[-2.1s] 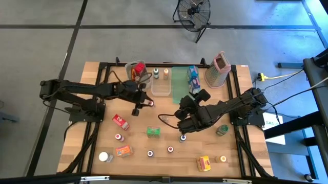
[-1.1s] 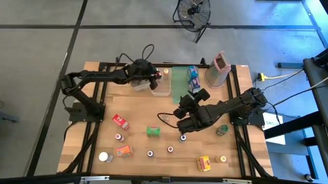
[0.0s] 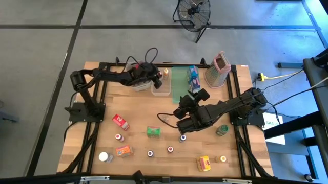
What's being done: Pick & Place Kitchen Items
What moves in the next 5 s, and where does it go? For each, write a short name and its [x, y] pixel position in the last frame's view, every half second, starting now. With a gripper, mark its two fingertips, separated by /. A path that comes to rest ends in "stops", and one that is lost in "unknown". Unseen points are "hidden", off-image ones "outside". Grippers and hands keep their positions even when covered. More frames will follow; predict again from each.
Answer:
robot's left gripper: [160, 72]/[162, 75] [160, 71]/[162, 73] [162, 71]/[164, 74] [161, 70]/[163, 72] [161, 70]/[164, 73] [161, 69]/[163, 72] [161, 70]/[164, 73] [161, 70]/[166, 75] [162, 69]/[166, 75] [150, 80]/[152, 88] [133, 93]/[133, 102]

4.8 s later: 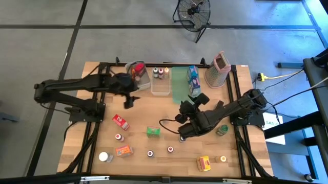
robot's left gripper: [139, 89]/[140, 98] [130, 97]/[129, 106] [123, 103]/[121, 112] [124, 105]/[121, 114] [130, 101]/[128, 111] [136, 92]/[135, 101] stops
robot's right gripper: [182, 101]/[188, 95] [181, 102]/[188, 96] [178, 97]/[185, 91] [175, 97]/[181, 91] [171, 104]/[175, 96] [168, 115]/[169, 107] [164, 118]/[163, 110] [164, 121]/[164, 113] [166, 122]/[166, 114] stops

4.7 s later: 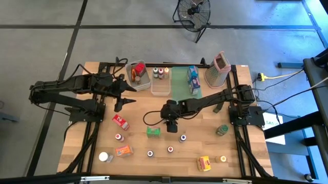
clear spice jar with orange label: [166, 119] hidden hidden hidden [149, 102] [148, 102] [148, 102] [147, 101] [144, 95] [140, 88] [136, 82]
robot's left gripper: [137, 91]/[136, 101] [137, 91]/[136, 101] [136, 92]/[135, 102] [141, 96]/[139, 105] [146, 95]/[145, 105] [150, 97]/[149, 106] [151, 97]/[150, 106] [151, 98]/[150, 105] [151, 96]/[150, 103] [144, 87]/[145, 94] [137, 78]/[139, 84]
robot's right gripper: [165, 123]/[165, 116] [165, 122]/[165, 116] [165, 115]/[165, 109] [155, 107]/[156, 100] [149, 105]/[150, 99] [148, 105]/[149, 98] [148, 105]/[149, 98] [148, 105]/[149, 98] [150, 101]/[153, 90] [159, 101]/[164, 90] [162, 100]/[167, 90]

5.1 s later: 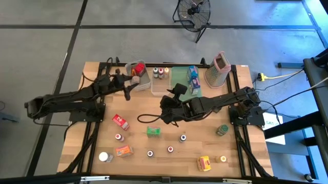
clear spice jar with orange label: [135, 80] [134, 81] [132, 83] [125, 80] [125, 79] [130, 81] [132, 79] [132, 80] stops
robot's left gripper: [136, 77]/[139, 83] [134, 78]/[137, 83] [137, 81]/[138, 87] [128, 76]/[126, 81] [130, 78]/[126, 82] [136, 80]/[132, 85] stops
robot's right gripper: [162, 100]/[167, 90] [160, 100]/[165, 89] [148, 103]/[151, 92] [142, 102]/[144, 90] [133, 97]/[137, 85] [131, 96]/[136, 84] [132, 90]/[137, 80] [133, 88]/[137, 78] [132, 86]/[136, 78] stops

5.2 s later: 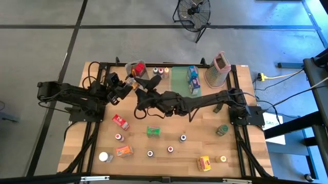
clear spice jar with orange label: [132, 83] [132, 83] [133, 83] [133, 83] [132, 84] [133, 85] [133, 87] [134, 89] [136, 94] [135, 98] [135, 100]
robot's left gripper: [137, 81]/[133, 86] [137, 81]/[132, 86] [137, 81]/[133, 86] [138, 81]/[133, 86] [138, 81]/[133, 86] [138, 82]/[134, 87] [139, 84]/[134, 90] [140, 87]/[135, 92] [142, 91]/[137, 96] [141, 96]/[135, 102] [140, 101]/[133, 106]
robot's right gripper: [132, 85]/[135, 79] [131, 86]/[134, 79] [131, 87]/[134, 78] [131, 86]/[134, 79] [131, 87]/[133, 81] [132, 87]/[134, 81] [133, 88]/[135, 82] [135, 91]/[137, 85] [138, 95]/[139, 90] [138, 100]/[138, 94] [137, 103]/[137, 97]

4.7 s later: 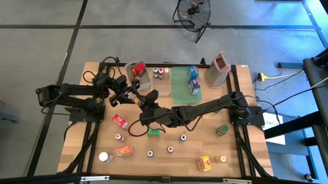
clear spice jar with orange label: [135, 99] [135, 100] [135, 101] [134, 101] [137, 90] [141, 75] [141, 75] hidden [143, 77] [145, 79] [145, 80]
robot's left gripper: [140, 99]/[134, 104] [140, 101]/[134, 106] [140, 101]/[134, 106] [138, 102]/[132, 107] [140, 90]/[134, 94] [144, 71]/[143, 76] [137, 70]/[138, 77] [141, 71]/[141, 76] [142, 75]/[142, 80] [144, 77]/[144, 82] [144, 79]/[144, 84]
robot's right gripper: [137, 102]/[138, 96] [137, 103]/[137, 97] [137, 102]/[137, 96] [142, 98]/[145, 86] [158, 94]/[163, 86] [166, 102]/[172, 91] [173, 111]/[177, 98] [168, 115]/[171, 102] stops

